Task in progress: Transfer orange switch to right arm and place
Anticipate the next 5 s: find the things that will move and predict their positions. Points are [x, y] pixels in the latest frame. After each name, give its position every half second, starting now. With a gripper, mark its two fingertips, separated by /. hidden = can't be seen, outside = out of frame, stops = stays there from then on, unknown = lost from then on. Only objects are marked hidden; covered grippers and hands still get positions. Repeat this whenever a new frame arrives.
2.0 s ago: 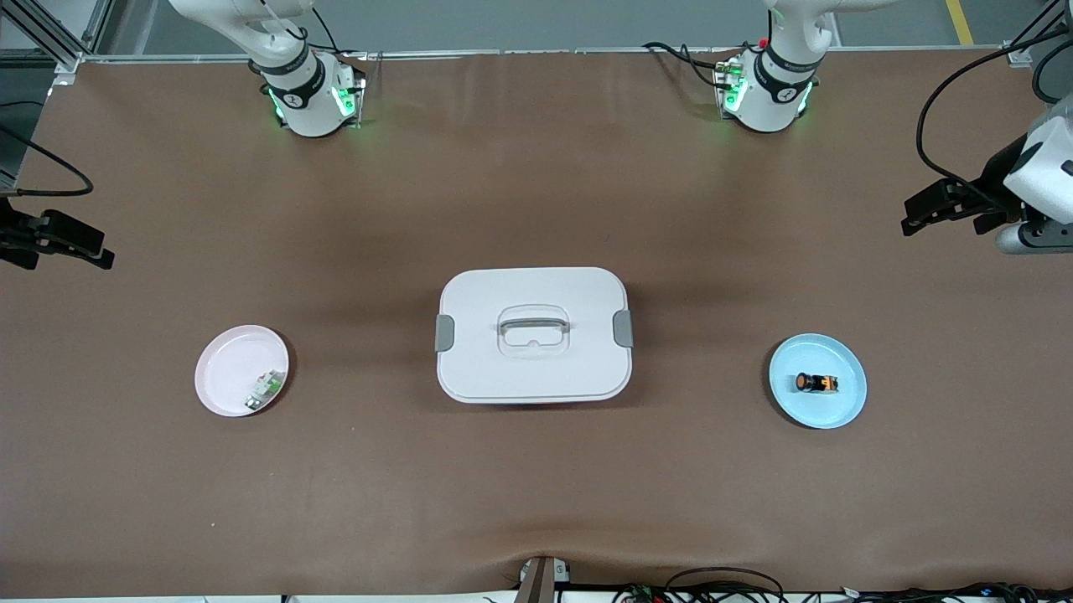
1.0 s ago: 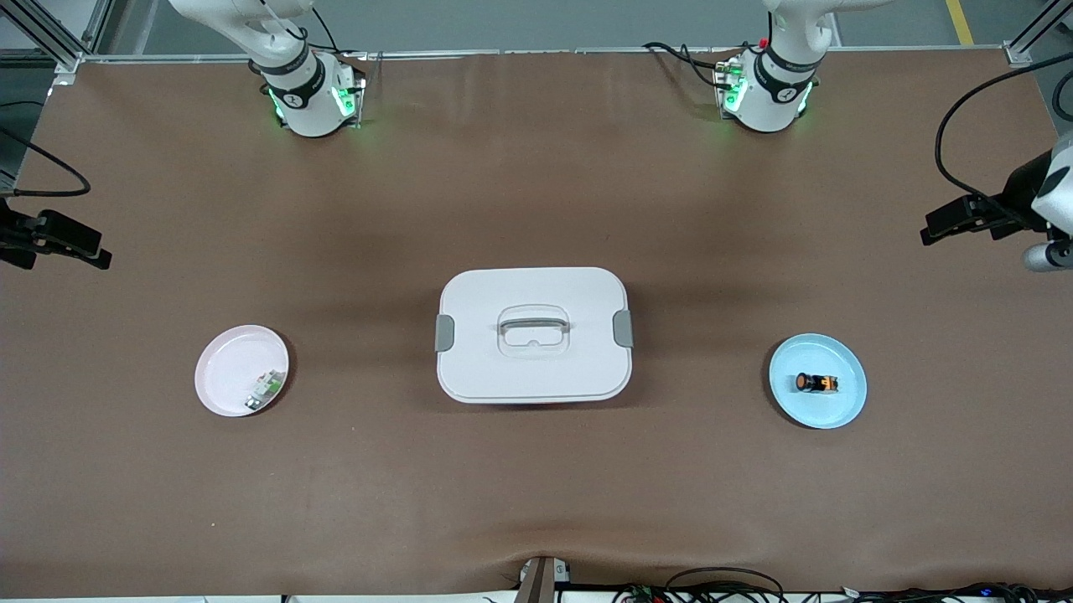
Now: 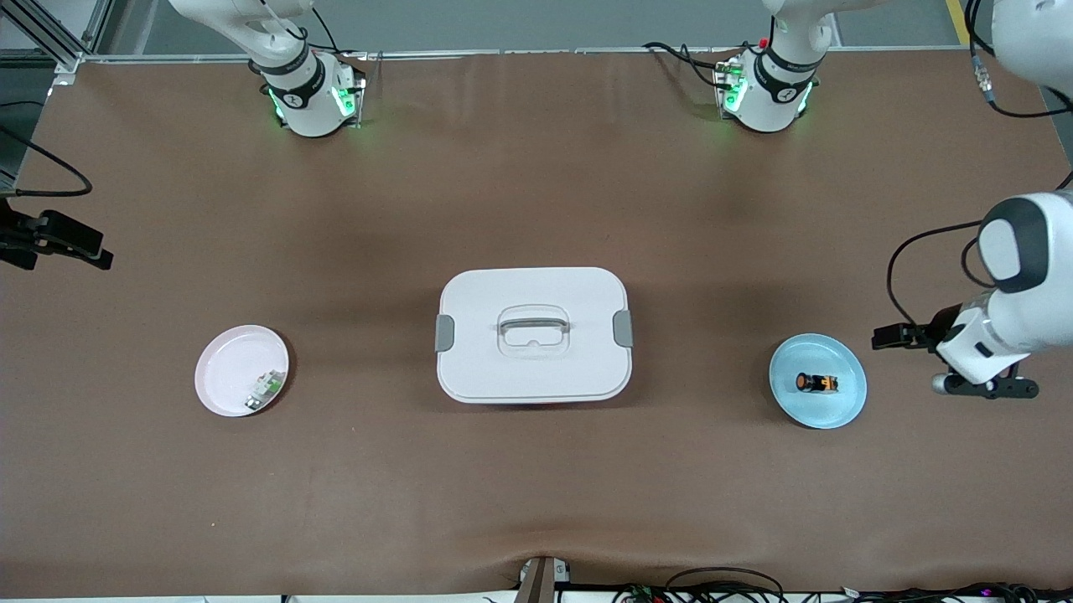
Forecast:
orange and black switch: [816, 384] [816, 384] [816, 384] [816, 384] [816, 384] [816, 384] [816, 384] [816, 384] [813, 385] [828, 359] [844, 329]
robot's left gripper: [877, 344]/[928, 347] [840, 373]/[886, 369] [823, 378]/[867, 373] [806, 378]/[850, 375] [800, 378]/[844, 381] [796, 381]/[839, 383] [796, 381]/[838, 382] [797, 382]/[839, 383] [795, 384]/[826, 384] [811, 376]/[843, 372] [835, 334]/[866, 322]

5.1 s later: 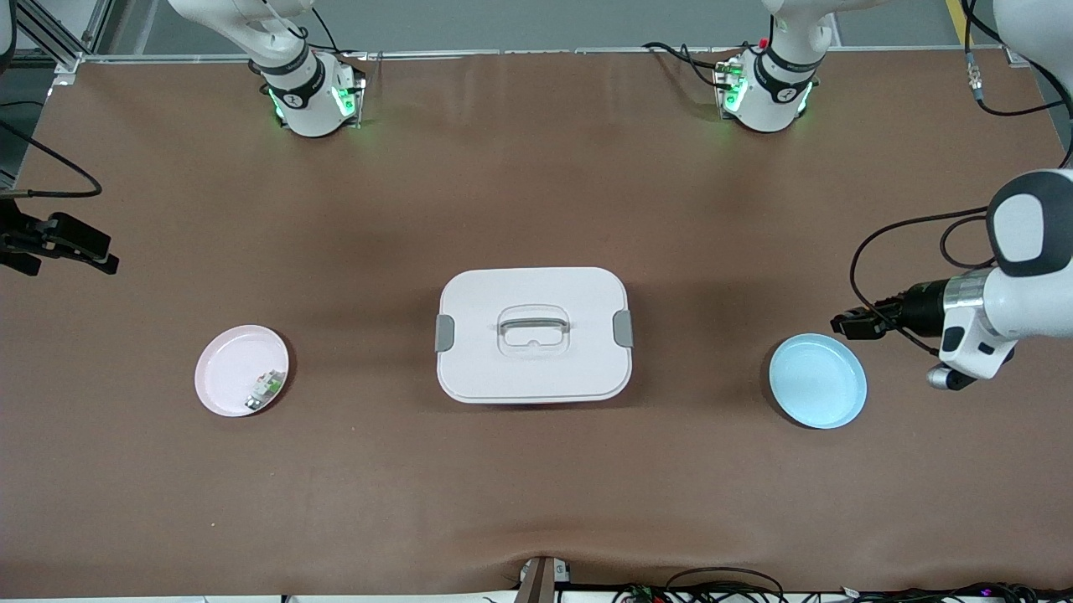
orange and black switch: [848, 322] [799, 284] [698, 262] [631, 259] [566, 257] [512, 251] [484, 245] [478, 247] stops
robot's left gripper: [834, 325]/[864, 310] [778, 295]/[802, 272] [681, 282]/[704, 251] [605, 285]/[622, 249] [551, 284]/[561, 245] [500, 279]/[504, 240] [477, 272]/[477, 232] [464, 273]/[464, 234] stops
robot's right gripper: [41, 269]/[113, 267] [20, 269]/[92, 271] [3, 274]/[74, 278] [26, 285]/[97, 285] [169, 287]/[216, 277] [321, 292]/[354, 283] [369, 263]/[404, 251] [405, 245]/[443, 229] [423, 246]/[461, 230] [440, 256]/[479, 242] [447, 260]/[487, 248]

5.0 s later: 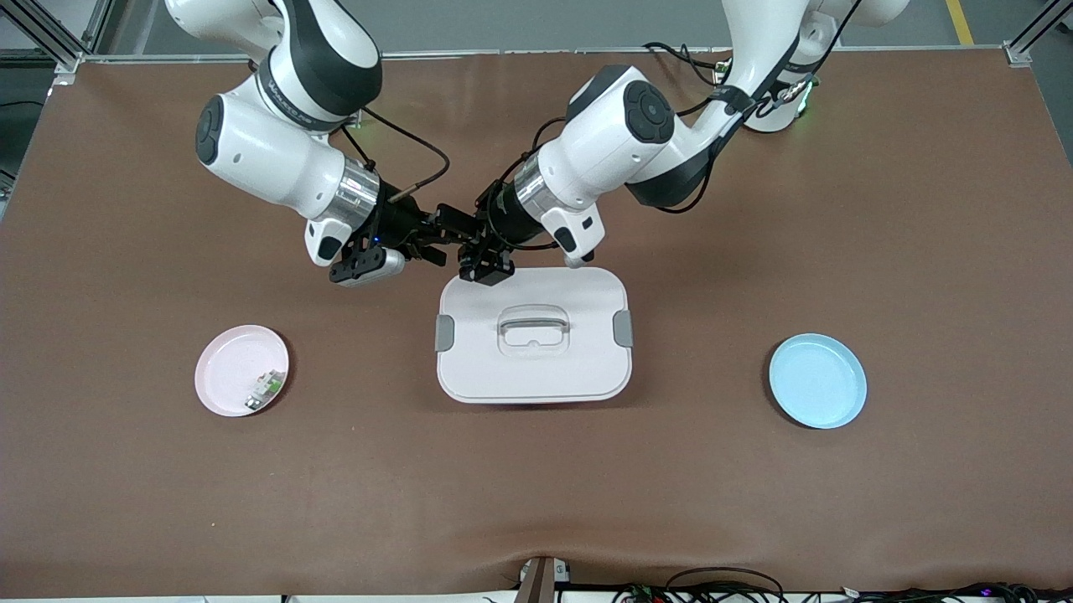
orange and black switch: [473, 251] [473, 253] [473, 253] [471, 253] [468, 263] [434, 275] [382, 293] [312, 321] [265, 342] [221, 350] [222, 354]
robot's left gripper: [464, 275]/[464, 237] [466, 277]/[466, 238] [464, 277]/[465, 238] [463, 277]/[464, 237] [469, 284]/[470, 233] [525, 304]/[525, 251] [596, 288]/[626, 249] [716, 293]/[763, 271] [812, 299]/[870, 284] [882, 283]/[945, 277] [892, 268]/[955, 267]
robot's right gripper: [447, 260]/[487, 248] [465, 263]/[494, 254] [474, 261]/[492, 256] [472, 261]/[490, 255] [469, 263]/[487, 257] [433, 276]/[453, 269] [376, 299]/[396, 287] [302, 330]/[321, 315] [261, 346]/[276, 328] [211, 362]/[225, 344] [220, 369]/[231, 351]

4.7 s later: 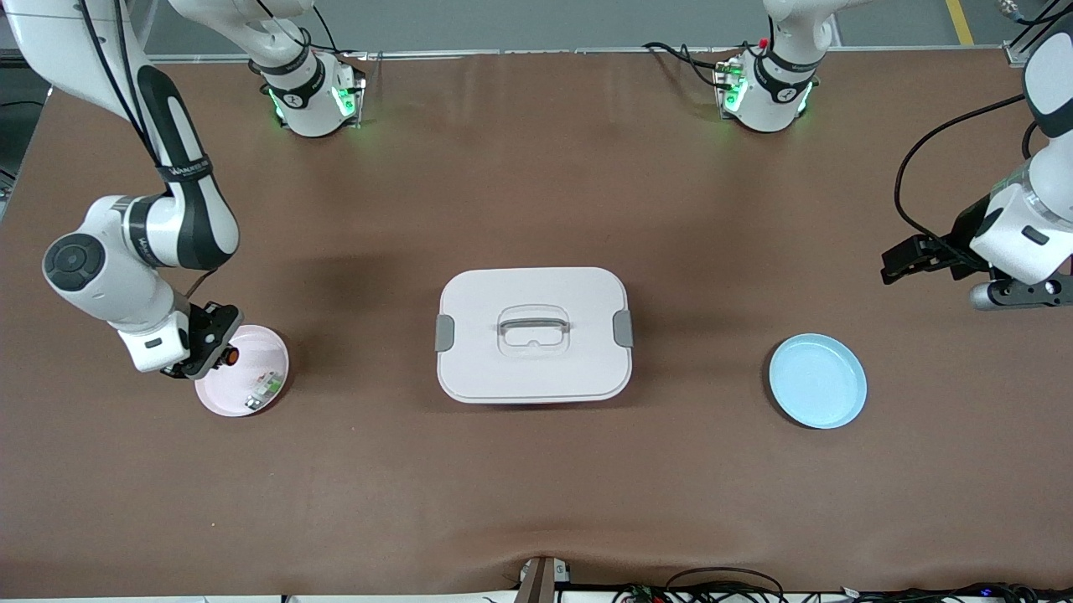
robot's left gripper: [886, 278]/[950, 274] [893, 262]/[955, 261] [885, 258]/[948, 259] [903, 268]/[968, 269] [908, 290]/[975, 291] [902, 293]/[969, 295] [903, 293]/[970, 295] [904, 293]/[971, 295] [905, 290]/[972, 292] [904, 282]/[971, 284] [908, 282]/[976, 284]
robot's right gripper: [212, 366]/[224, 348] [218, 370]/[228, 352] [225, 374]/[234, 356] [228, 374]/[237, 357] [230, 374]/[238, 357] [227, 376]/[238, 355] [216, 382]/[238, 344] [227, 382]/[249, 343] [227, 377]/[253, 337] [247, 359]/[284, 323] [207, 342]/[257, 314]

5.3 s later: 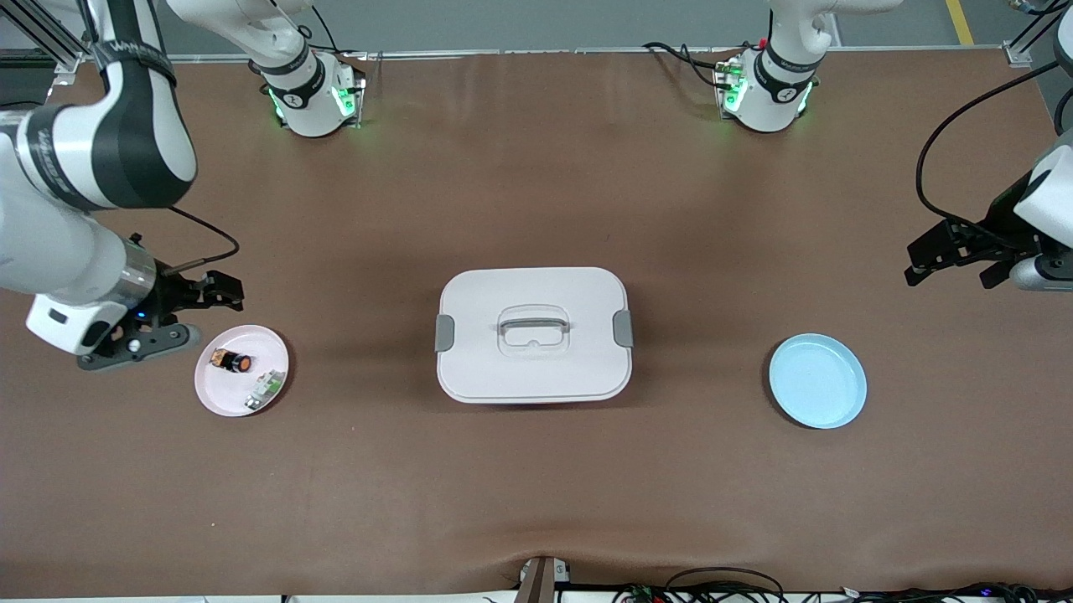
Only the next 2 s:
robot's left gripper: [910, 281]/[980, 283] [904, 267]/[970, 266] [897, 256]/[963, 255] [896, 250]/[964, 250] [894, 246]/[962, 247]
robot's right gripper: [177, 321]/[236, 305] [96, 275]/[166, 274] [67, 268]/[140, 268] outside/[69, 233] outside/[72, 233]

